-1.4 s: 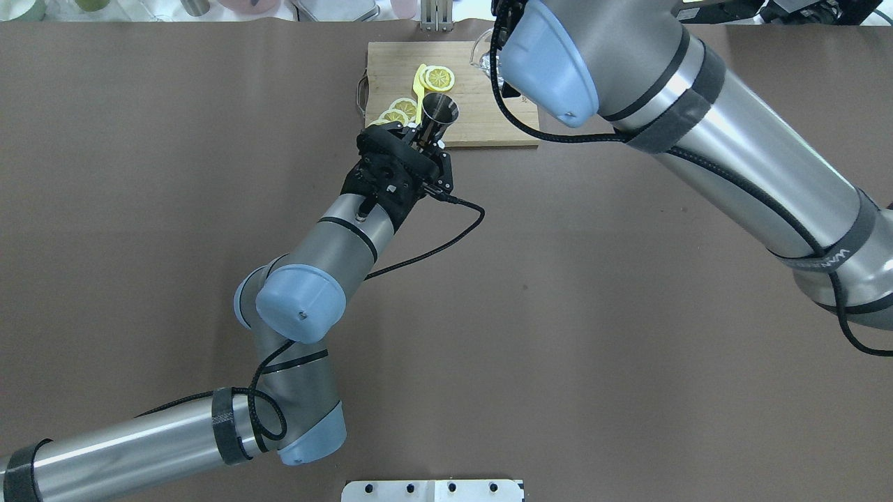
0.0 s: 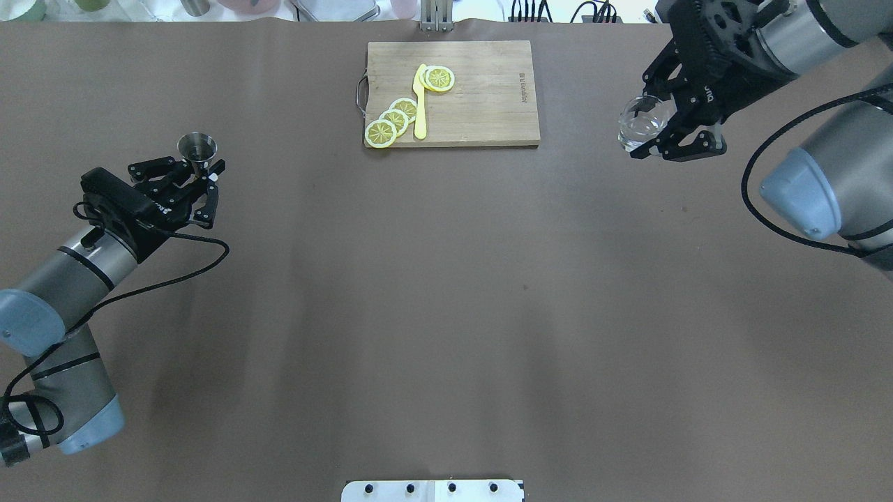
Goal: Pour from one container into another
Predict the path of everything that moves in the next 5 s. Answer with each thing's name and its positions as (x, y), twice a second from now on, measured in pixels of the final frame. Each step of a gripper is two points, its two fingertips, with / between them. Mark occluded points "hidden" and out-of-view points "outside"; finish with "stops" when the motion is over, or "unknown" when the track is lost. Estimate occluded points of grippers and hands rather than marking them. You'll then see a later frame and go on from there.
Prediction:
steel jigger: (205, 165) (129, 192) (61, 231) (17, 274) (6, 286) (5, 290) (8, 288) (12, 285) stops
clear glass cup: (643, 125) (694, 148) (736, 173) (750, 192) (711, 172) (665, 174) (644, 189) (639, 197) (634, 201) stops
robot's left gripper: (213, 154)/(224, 162) (139, 182)/(150, 187) (74, 219)/(85, 222) (29, 260)/(41, 262) (10, 272)/(22, 273) (7, 274)/(20, 275) (7, 267)/(20, 268) (7, 265)/(21, 264) outside/(34, 268) outside/(41, 275) outside/(1, 279)
robot's right gripper: (632, 156)/(624, 124) (689, 175)/(681, 144) (724, 200)/(716, 171) (736, 215)/(729, 188) (700, 187)/(694, 162) (650, 193)/(645, 169) (632, 208)/(629, 184) (630, 213)/(627, 189) (625, 218)/(622, 194) (621, 219)/(619, 195) (625, 228)/(623, 184)

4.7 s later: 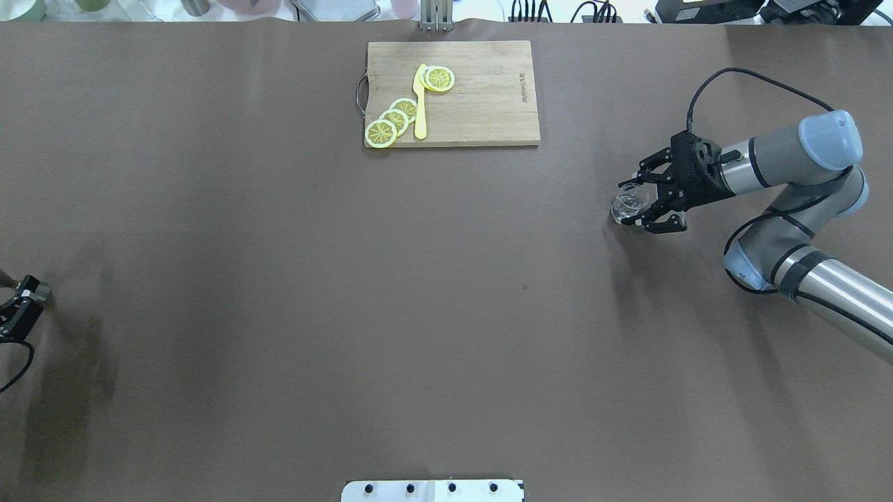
robot's left gripper: outside/(33, 277) outside outside outside outside outside outside outside outside outside outside
robot's right gripper: (621, 221)/(619, 192) (626, 227)/(623, 183) (626, 225)/(626, 180) (642, 222)/(645, 179) (709, 154)/(726, 122) (763, 114)/(800, 96) (835, 134)/(888, 129) outside outside outside outside

